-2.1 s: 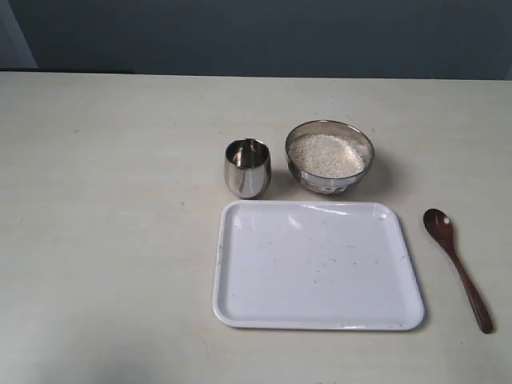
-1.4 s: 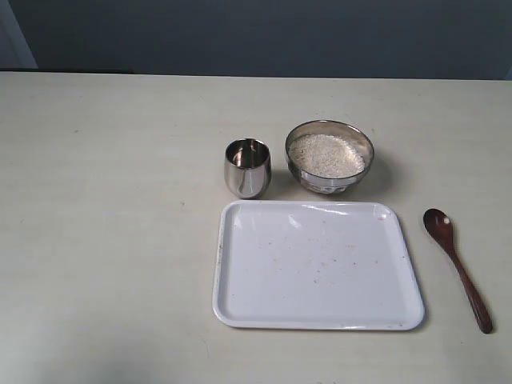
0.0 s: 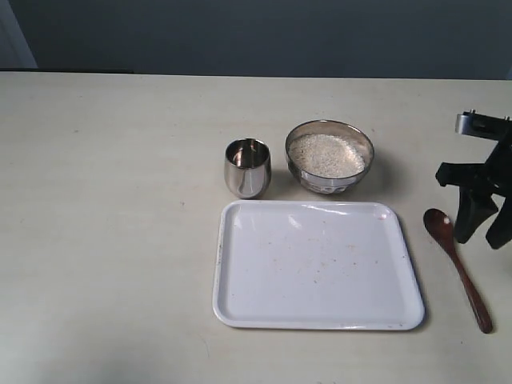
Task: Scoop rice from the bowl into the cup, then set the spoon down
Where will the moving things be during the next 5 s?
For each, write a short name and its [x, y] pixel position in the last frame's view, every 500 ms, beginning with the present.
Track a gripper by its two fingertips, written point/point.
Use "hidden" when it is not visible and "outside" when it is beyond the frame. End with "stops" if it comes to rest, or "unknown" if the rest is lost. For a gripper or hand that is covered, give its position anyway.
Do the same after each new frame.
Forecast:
dark red wooden spoon: [458, 268] [458, 268] [458, 268] [458, 268] [458, 268] [459, 267] [460, 260] [463, 185] [437, 108] [418, 110] [388, 128]
robot's right gripper: [457, 242]/[492, 247] [442, 288]/[474, 288] [455, 307]/[488, 304] [460, 307]/[494, 304] [460, 311]/[493, 307] [457, 314]/[490, 310] [466, 313]/[481, 312] [502, 177]/outside [481, 119]/[487, 105] [465, 111]/[465, 97] [434, 118]/[430, 105]

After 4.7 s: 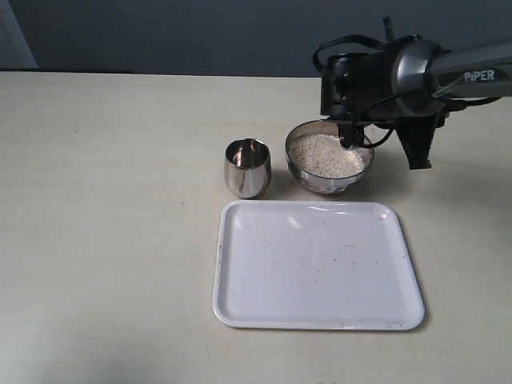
dark red wooden spoon: [398, 122] [382, 132] [374, 138] [367, 147] [364, 153] [361, 150] [355, 143] [358, 152] [368, 148] [353, 139] [340, 134]
robot's right gripper: [446, 117]/[445, 104] [433, 116]/[430, 103] [431, 121]/[427, 108] [417, 134]/[413, 121] [414, 141]/[410, 129] [414, 145]/[409, 133] [395, 143]/[393, 131] [393, 161]/[391, 149] [411, 158]/[410, 147] [387, 144]/[388, 133] [382, 157]/[385, 147]

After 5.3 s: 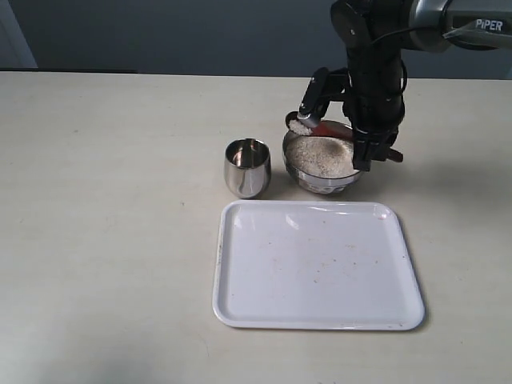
dark red wooden spoon: [342, 137] [334, 141] [309, 149] [303, 147] [296, 143] [290, 137] [284, 130] [287, 126] [291, 130] [297, 133] [293, 130]
robot's right gripper: [380, 162]/[383, 152] [370, 168]/[373, 157] [348, 172]/[350, 161] [345, 166]/[346, 154] [333, 162]/[335, 150] [330, 152]/[330, 140] [326, 146]/[327, 134] [331, 142]/[332, 130] [332, 146]/[333, 134] [339, 149]/[341, 137] [334, 145]/[335, 132]

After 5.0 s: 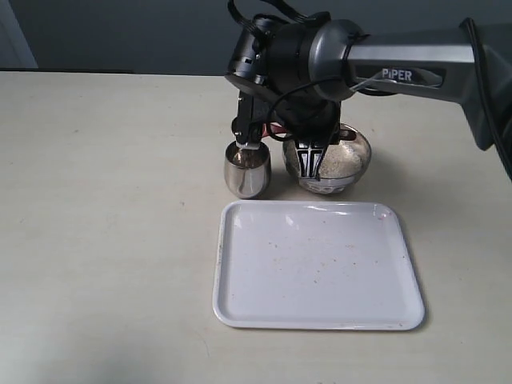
dark red wooden spoon: [293, 130] [292, 127] [292, 126] [292, 125] [292, 125] [289, 122] [288, 122] [286, 126] [304, 153] [302, 143] [293, 140]
robot's right gripper: [334, 145]/[335, 132] [334, 142]/[335, 129] [334, 140]/[335, 127] [334, 139]/[336, 126] [334, 139]/[336, 126] [331, 137]/[333, 124] [330, 136]/[332, 123] [328, 140]/[330, 127] [345, 166]/[347, 153] [344, 150]/[345, 136] [333, 145]/[334, 132]

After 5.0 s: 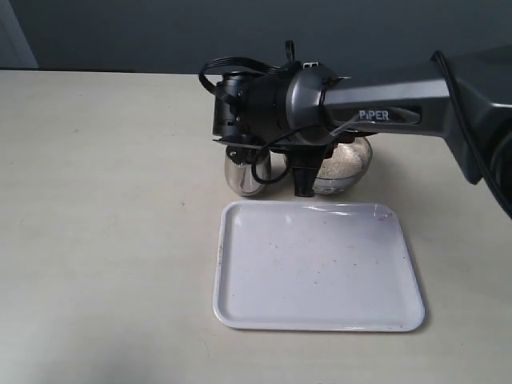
dark red wooden spoon: [293, 140] [296, 136] [299, 132] [297, 141] [294, 144] hidden [273, 167] [274, 204] [319, 235] [319, 252] [319, 256]
robot's right gripper: [333, 145]/[334, 132] [327, 156]/[331, 143] [329, 138]/[332, 124] [338, 142]/[338, 128] [328, 125]/[327, 111] [331, 142]/[333, 128] [295, 224]/[303, 212] [296, 236]/[305, 224] [349, 268]/[357, 256] [353, 289]/[360, 277] [352, 293]/[361, 276]

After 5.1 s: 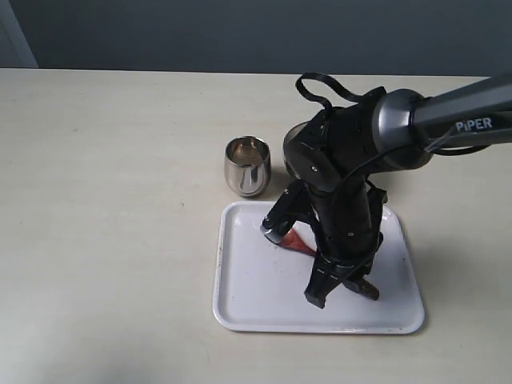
robot's right gripper: [352, 293]/[362, 274] [337, 242]/[338, 241] [346, 189]/[347, 189] [377, 198]/[377, 197] [499, 145]/[500, 145] outside outside outside stops

